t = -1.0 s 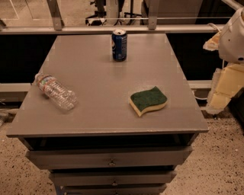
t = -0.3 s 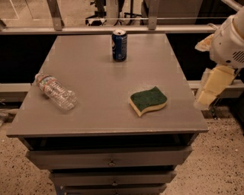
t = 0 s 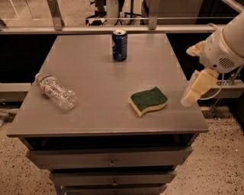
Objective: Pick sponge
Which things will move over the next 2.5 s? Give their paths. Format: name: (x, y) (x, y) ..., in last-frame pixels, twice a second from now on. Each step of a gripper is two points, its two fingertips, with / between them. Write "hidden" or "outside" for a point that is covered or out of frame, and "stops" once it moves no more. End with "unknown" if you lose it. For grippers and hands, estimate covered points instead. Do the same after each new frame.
green and yellow sponge: (148, 101) (148, 101) (148, 101) (148, 101) (149, 95) (151, 87)
robot gripper: (185, 104)/(188, 52) (175, 108)/(181, 64) (166, 109)/(173, 75) (158, 109)/(164, 85) (157, 102)/(162, 84) (158, 93)/(163, 77)

